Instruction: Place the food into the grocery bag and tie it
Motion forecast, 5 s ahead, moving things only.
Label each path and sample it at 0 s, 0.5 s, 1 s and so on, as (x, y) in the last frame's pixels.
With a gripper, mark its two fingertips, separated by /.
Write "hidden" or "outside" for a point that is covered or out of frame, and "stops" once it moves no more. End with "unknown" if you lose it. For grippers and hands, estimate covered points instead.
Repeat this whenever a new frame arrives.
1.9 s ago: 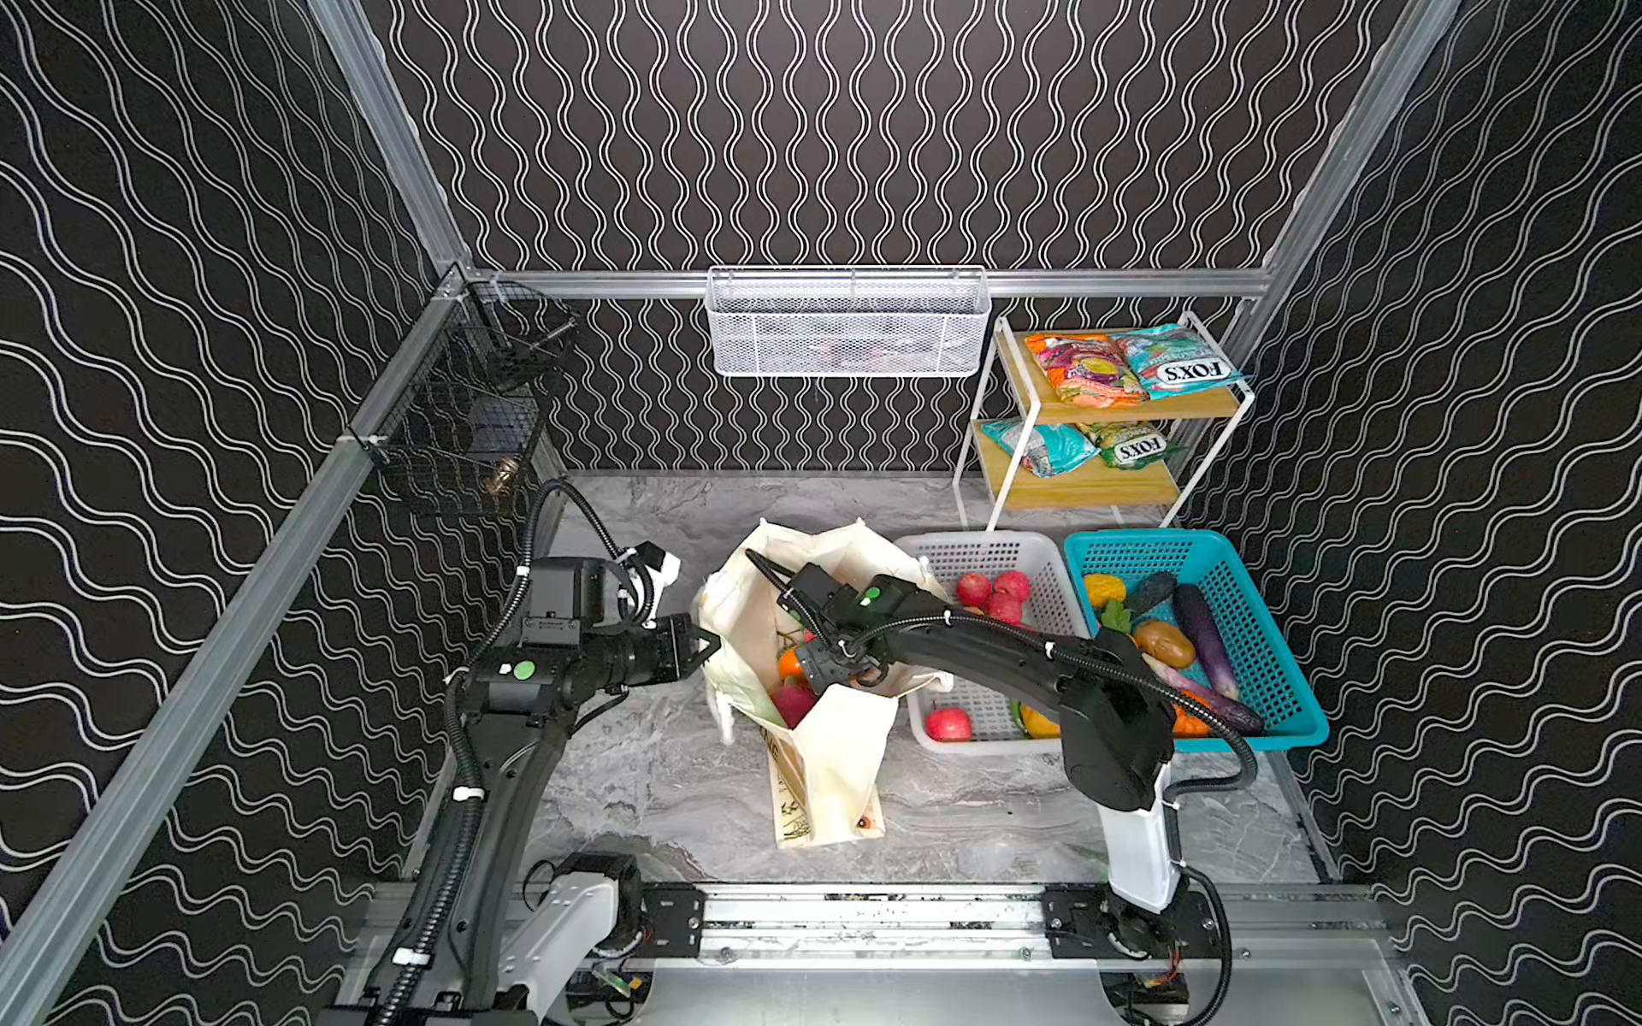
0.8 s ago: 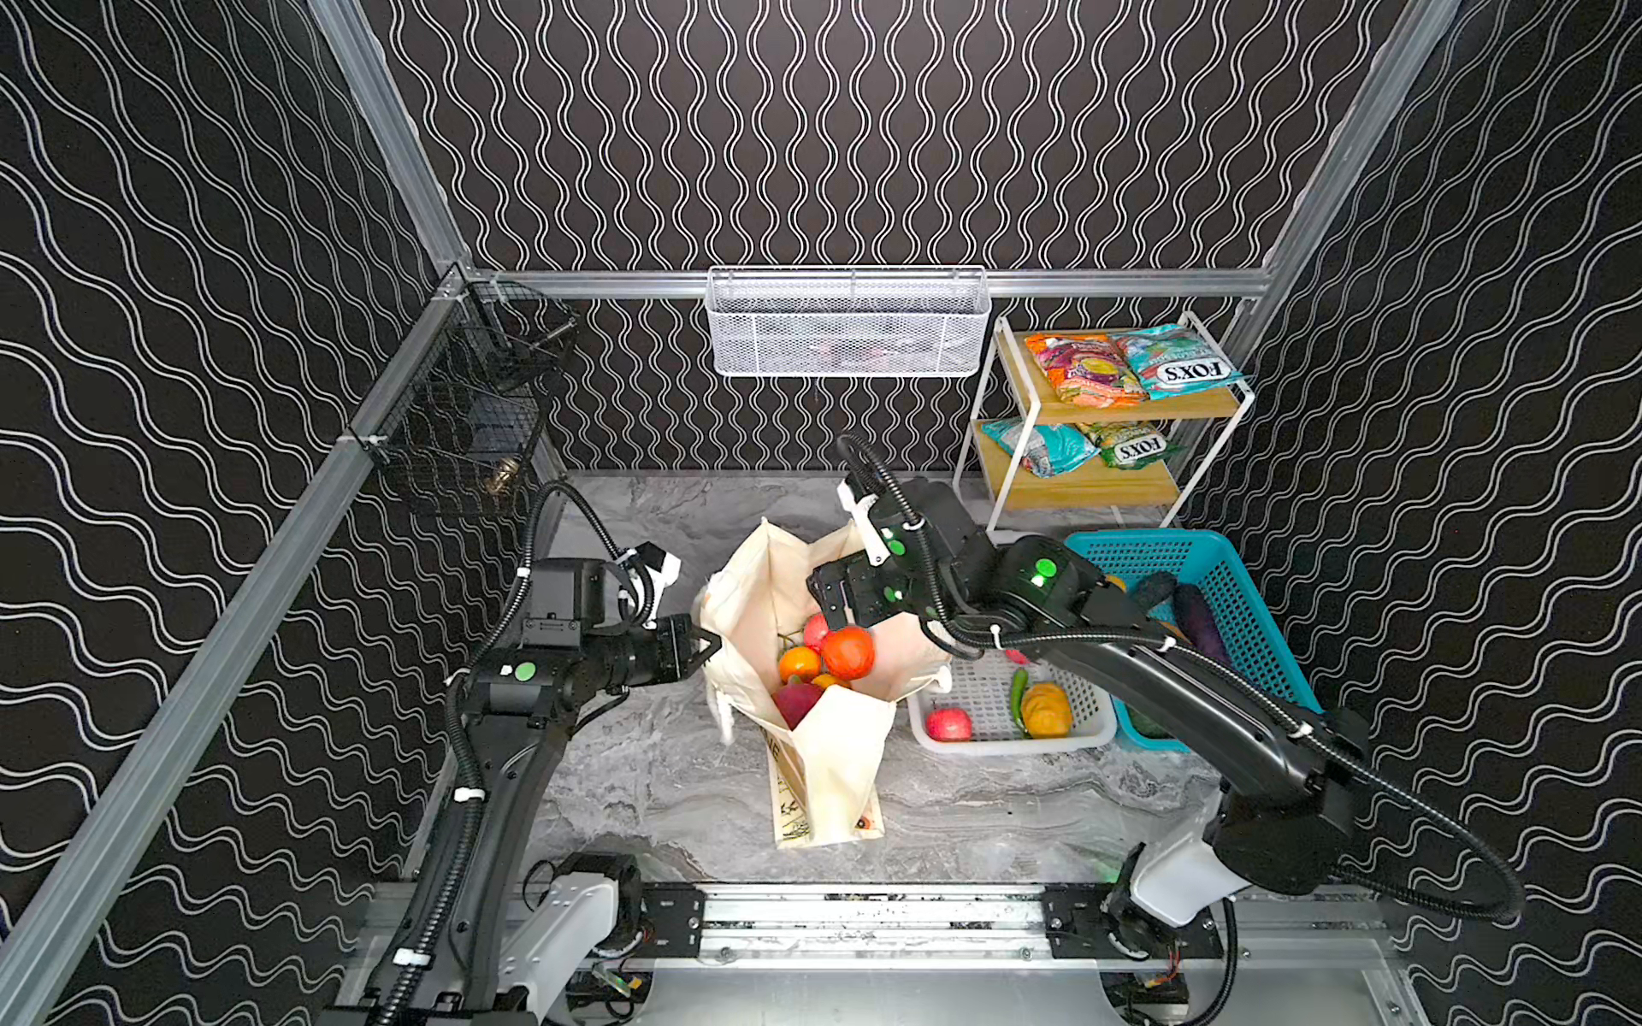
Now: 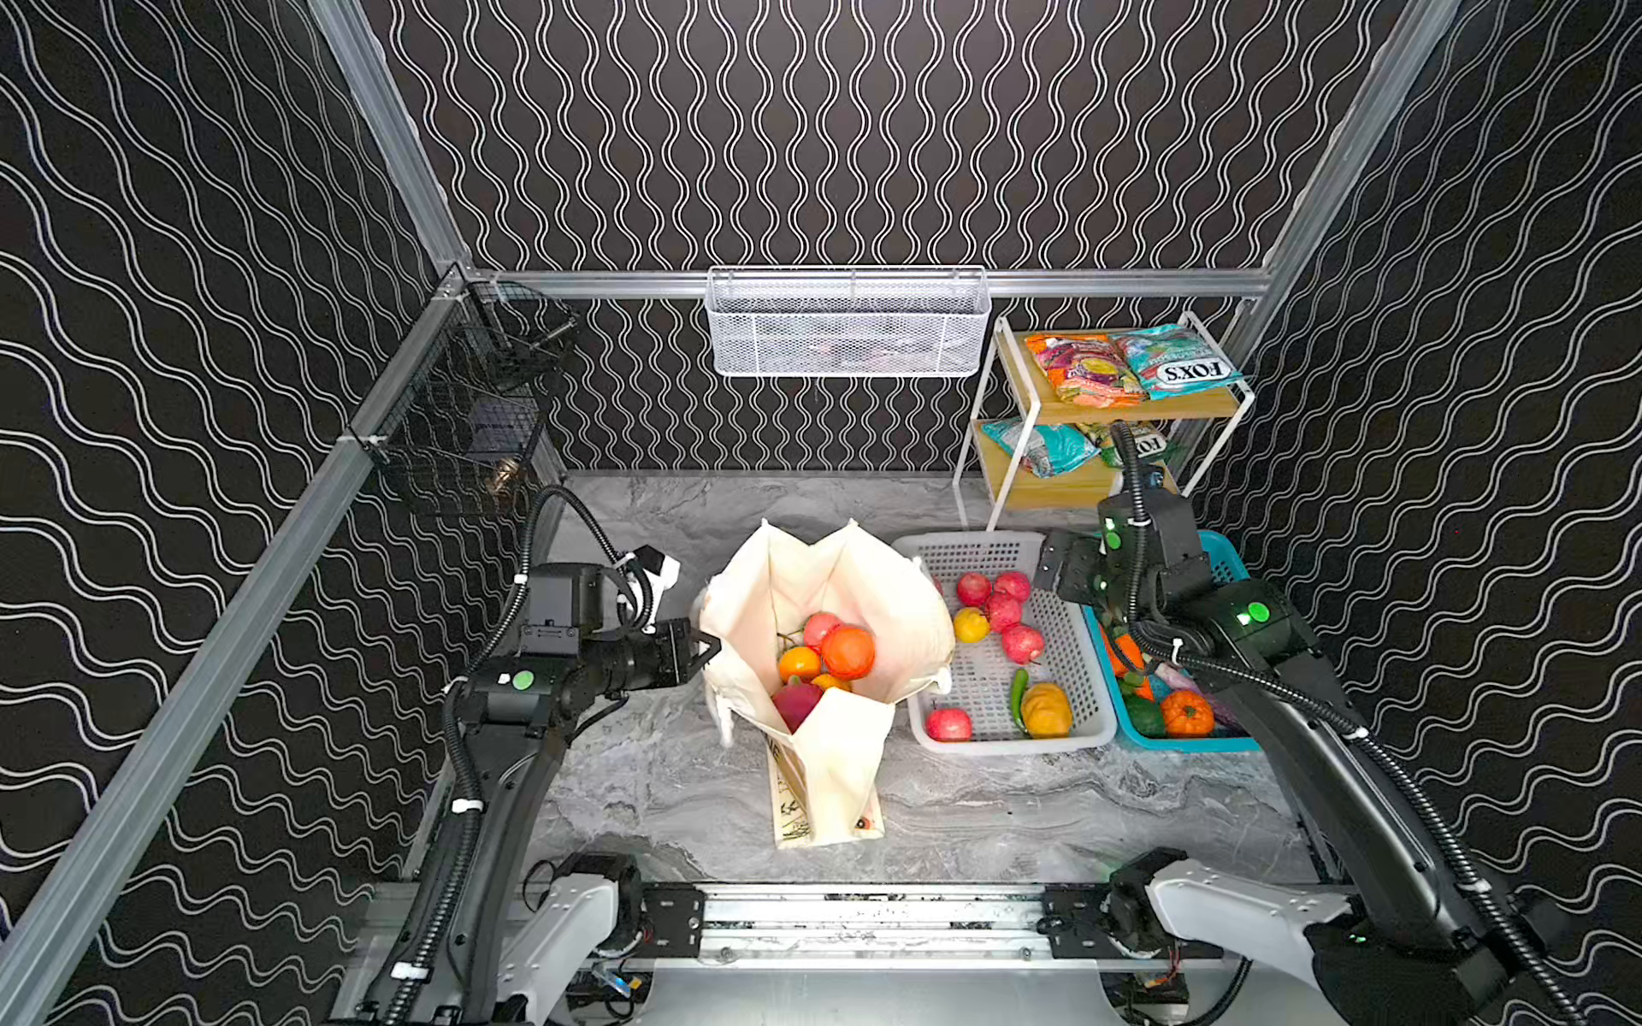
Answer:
brown potato: hidden (1165, 644) (1165, 644) (1165, 644) (1165, 644) (1165, 644) (1165, 644) (1165, 642) (1163, 619) (1163, 594) (1082, 568)
robot's right gripper: (1046, 548)/(1125, 560) (1110, 585)/(1180, 619) (1150, 601)/(1209, 651) (1176, 631)/(1233, 679) (1160, 627)/(1214, 672) (1151, 625)/(1204, 668) (1139, 628)/(1190, 669) (1146, 634)/(1190, 669) (1159, 620)/(1200, 655) (1166, 589)/(1211, 626) (1069, 554)/(1124, 579)

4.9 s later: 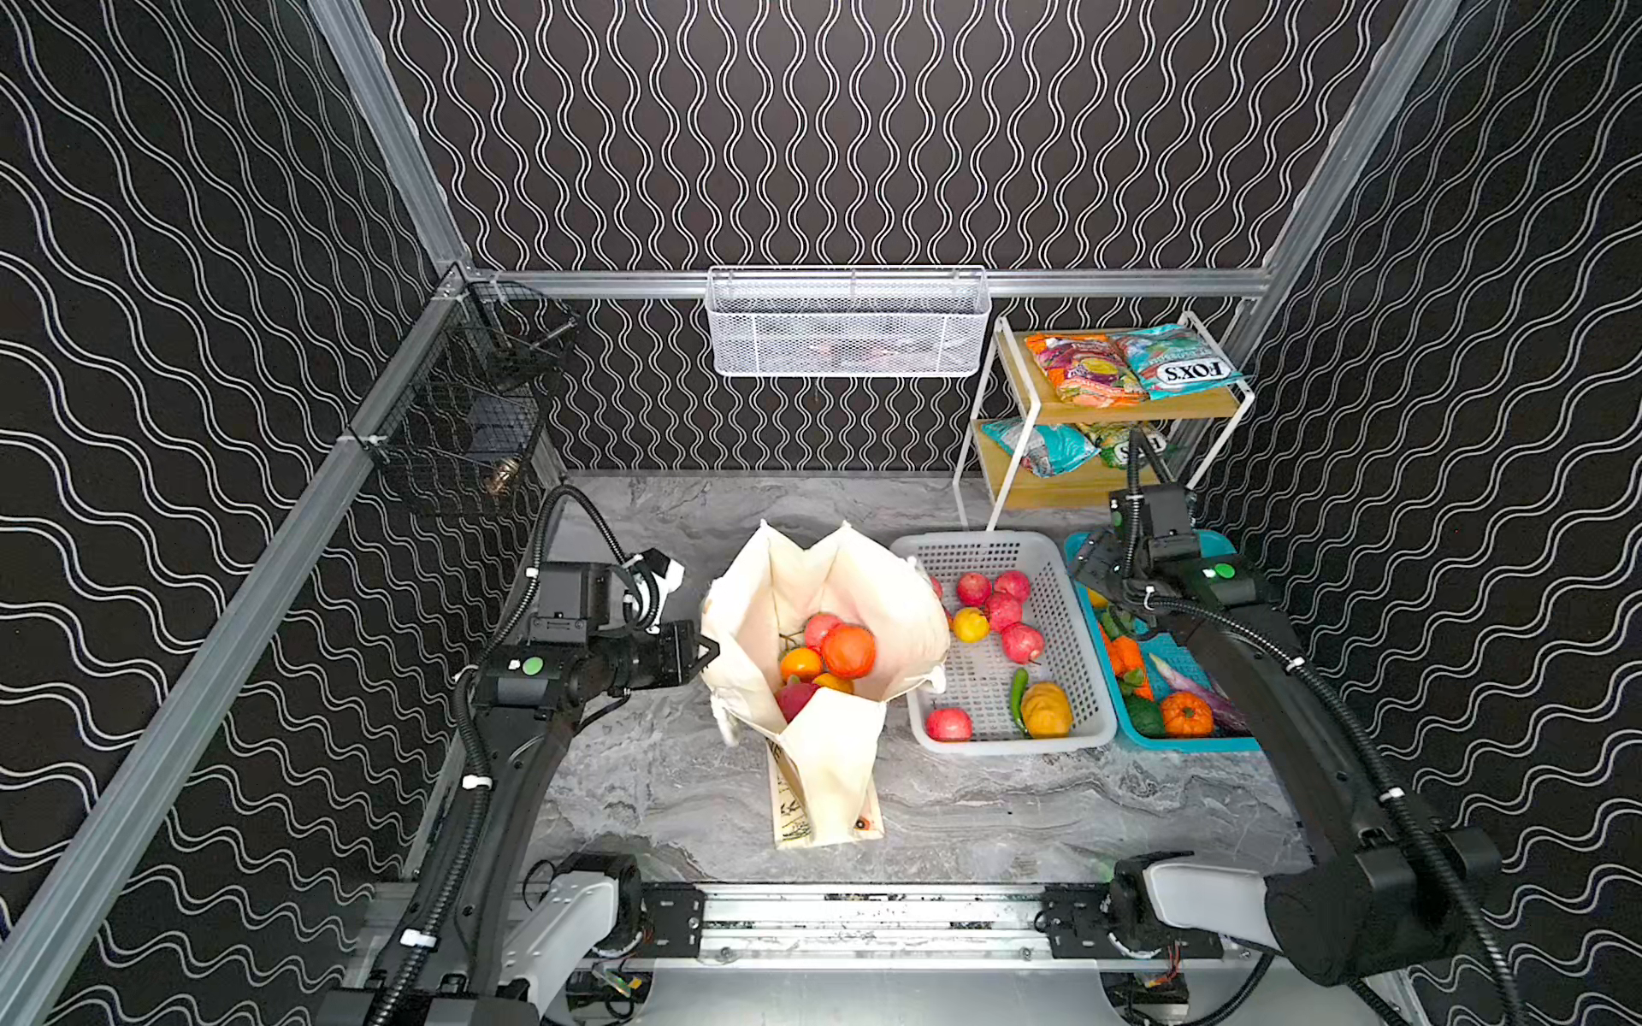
brown potato: (1101, 569) (960, 562) (877, 595) (800, 628) (791, 653) (790, 665) stops
robot's right gripper: (1086, 558)/(1140, 586) (938, 546)/(999, 551) (821, 590)/(879, 577) (778, 625)/(832, 609) (776, 662)/(826, 643) (776, 674)/(824, 656) (778, 686)/(827, 667) (775, 683)/(834, 658) (767, 630)/(831, 607) (782, 560)/(854, 541) (877, 567)/(949, 555)

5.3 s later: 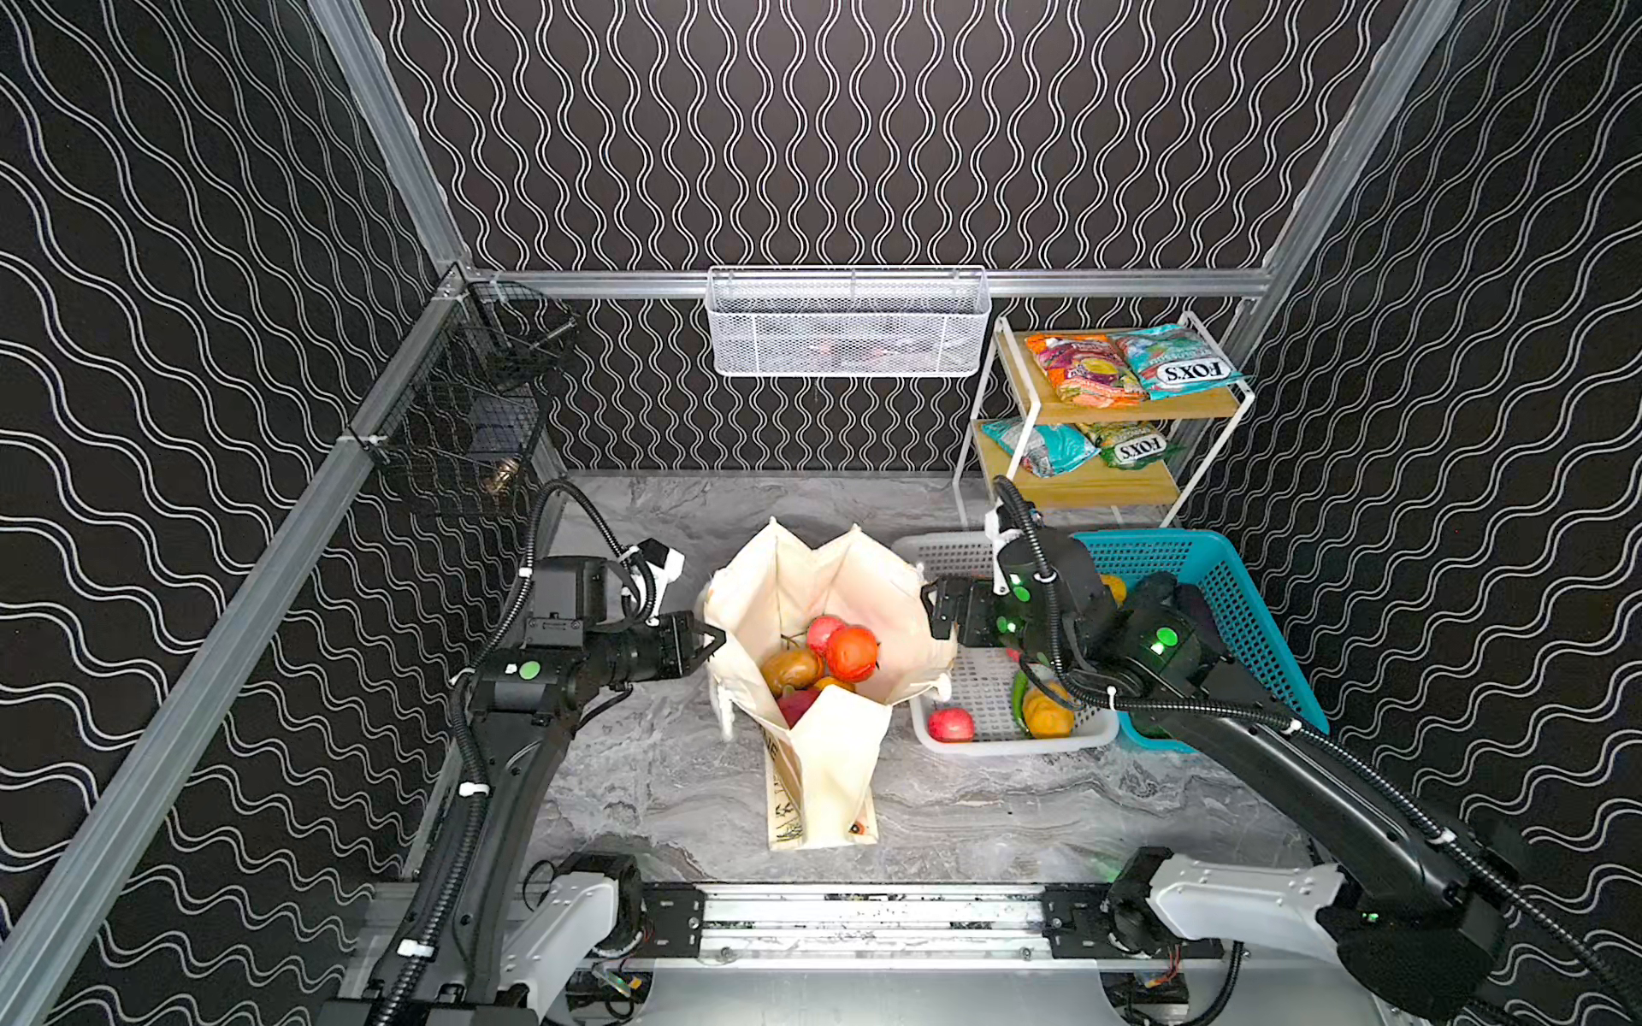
teal Fox's candy packet: (1175, 362) (1175, 362) (1175, 362) (1175, 362) (1175, 362) (1175, 361) (1175, 359) (1182, 350) (1194, 324) (1206, 287) (1194, 325)
robot's right gripper: (925, 593)/(992, 591) (1030, 535)/(1086, 560) (1157, 410)/(1189, 452) (1216, 370)/(1228, 408) (1211, 370)/(1215, 399) (1205, 374)/(1205, 386) (1206, 375)/(1206, 378) (1218, 361)/(1218, 361) (1241, 299)/(1241, 300) (1250, 233)/(1250, 233) (1249, 242)/(1249, 242)

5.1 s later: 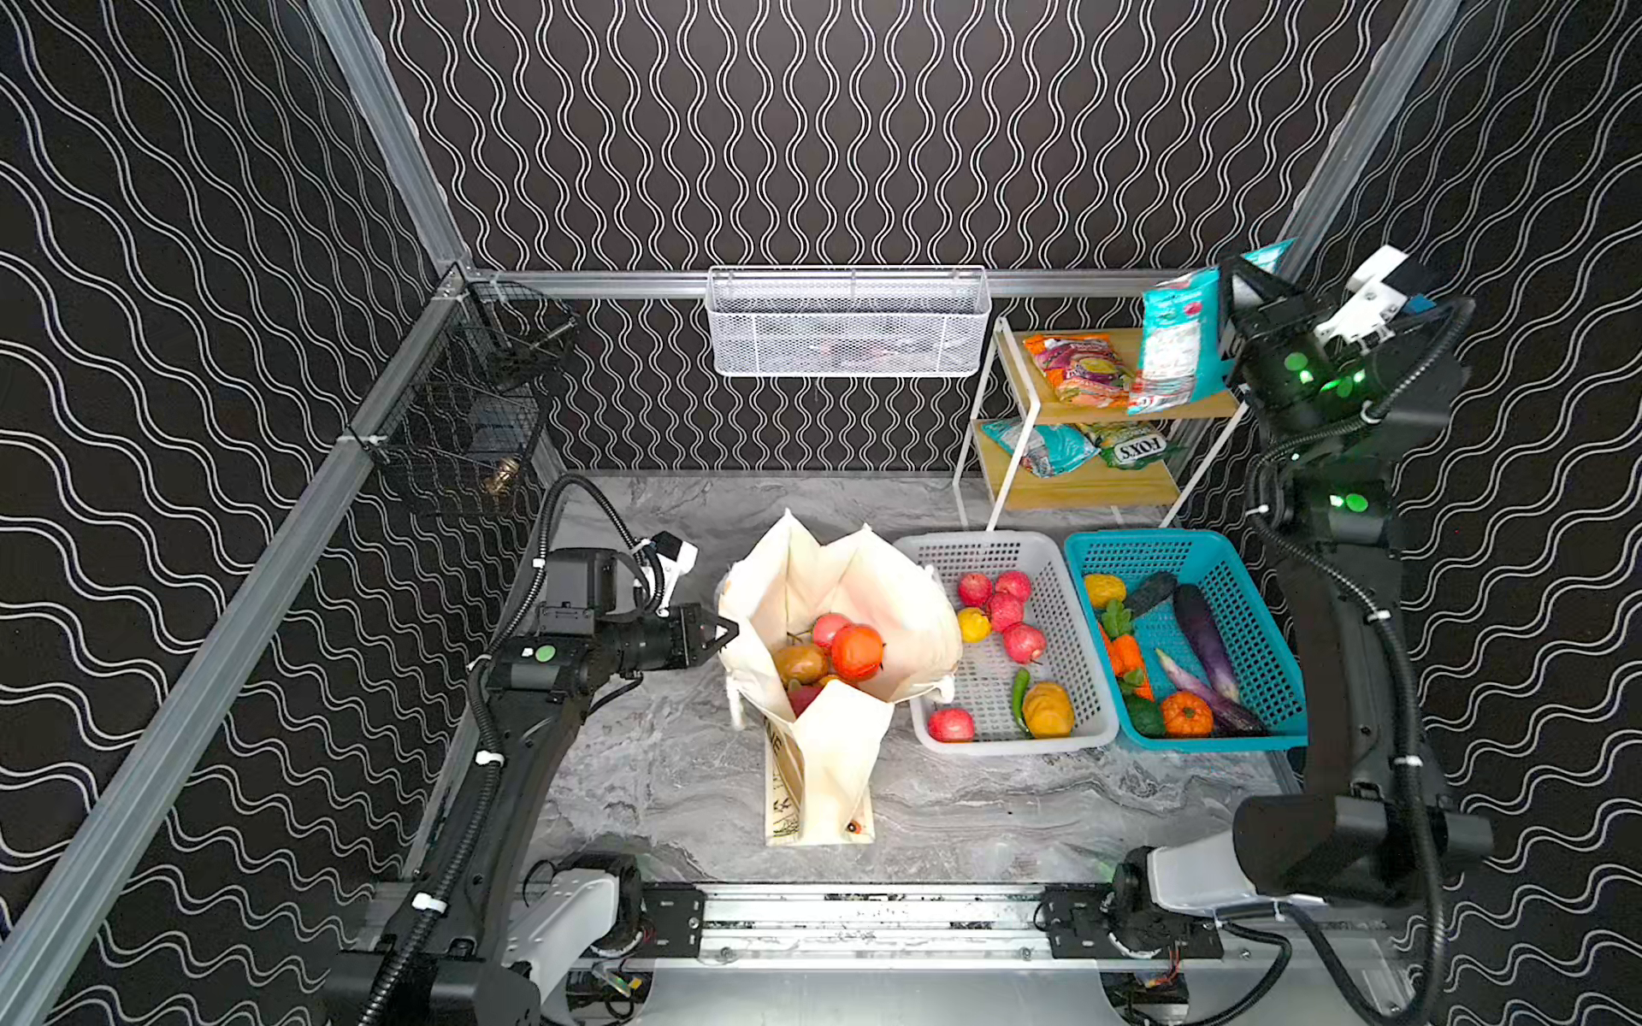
teal Fox's candy packet: (1190, 336) (1057, 441) (980, 482) (908, 534) (847, 586) (811, 628) (790, 649) (789, 655) (799, 658) stops
robot's right gripper: (1225, 263)/(1225, 263) (1082, 373)/(1082, 374) (995, 438)/(996, 438) (907, 495)/(907, 496) (839, 554)/(839, 554) (811, 611)/(811, 611) (797, 634)/(797, 634) (788, 643)/(788, 643) (825, 640)/(825, 640) (838, 647)/(839, 647) (828, 641)/(848, 638)

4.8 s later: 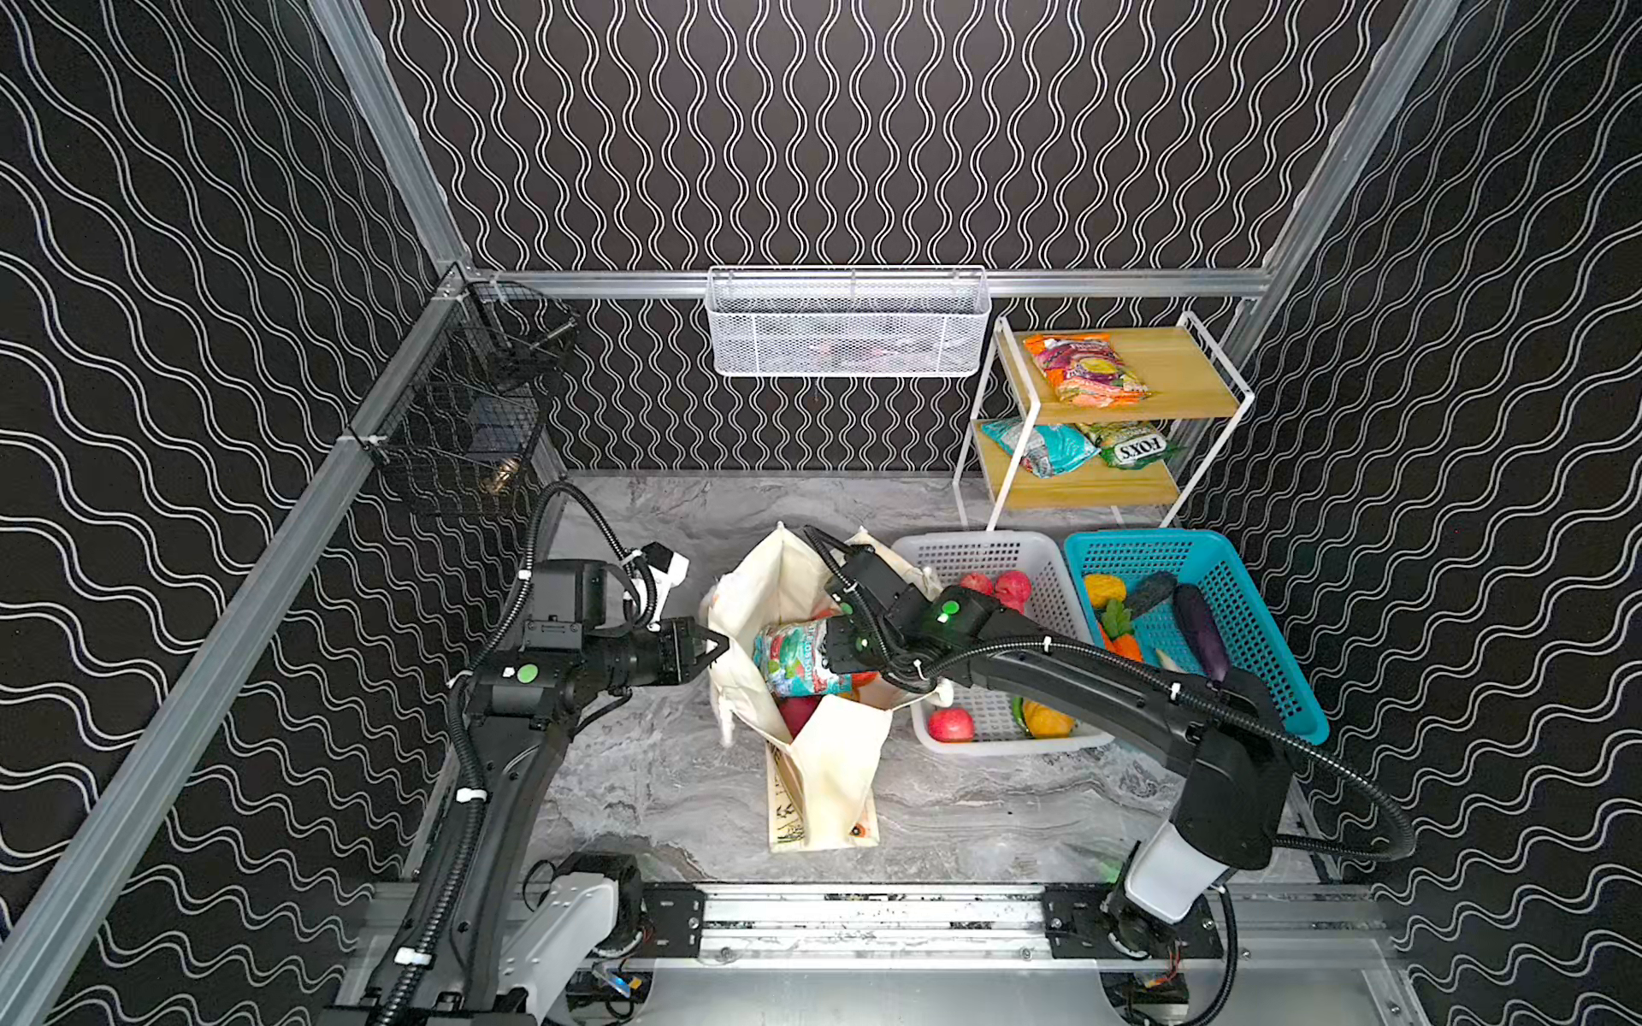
robot's right gripper: (834, 643)/(843, 642) (819, 628)/(848, 623) (818, 586)/(857, 580) (852, 547)/(896, 541) (976, 445)/(1027, 450) (1156, 380)/(1198, 409) (1169, 375)/(1181, 411) (1157, 368)/(1162, 399) (1136, 372)/(1141, 399) (1133, 387)/(1133, 391) (1149, 373)/(1149, 373)

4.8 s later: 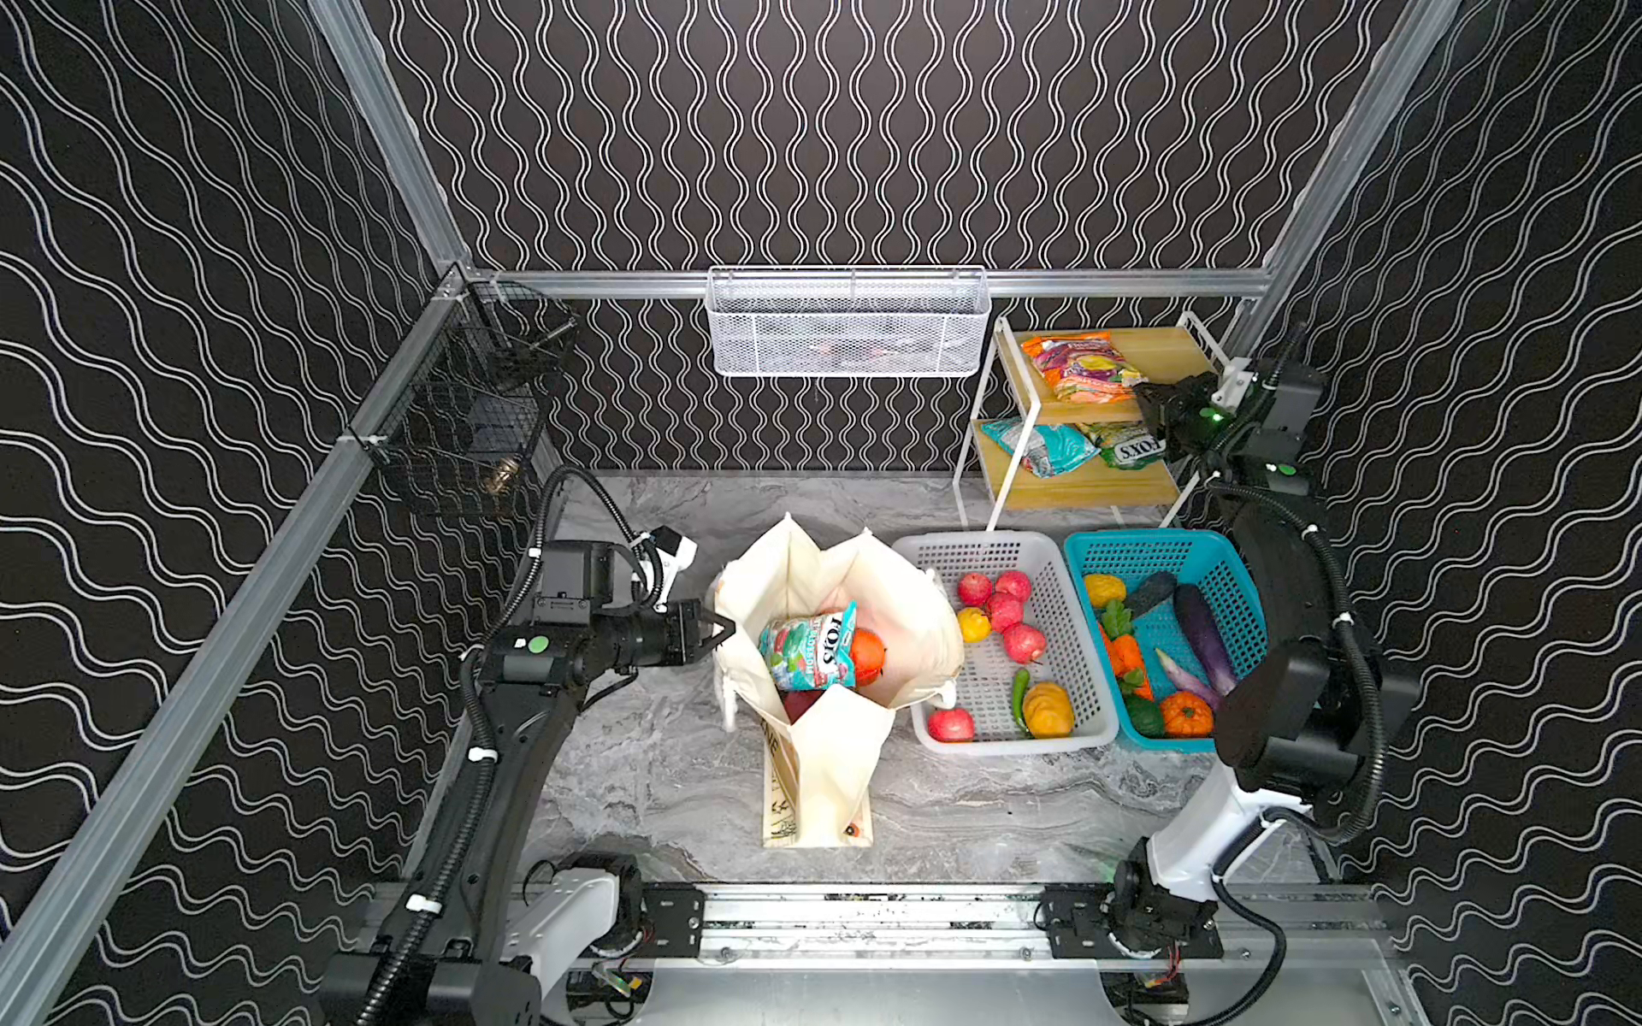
orange candy packet: (1083, 367) (1141, 379) (1123, 403) (1012, 457) (879, 560) (824, 608) (802, 632) (788, 641) (780, 652) stops
robot's right gripper: (1137, 387)/(1137, 387) (1181, 342)/(1181, 342) (1192, 344)/(1192, 344) (1044, 405)/(1044, 405) (898, 507)/(898, 507) (833, 556)/(833, 556) (807, 580)/(807, 580) (794, 593)/(795, 593) (785, 617)/(785, 617) (783, 627)/(783, 627) (778, 632)/(792, 632)

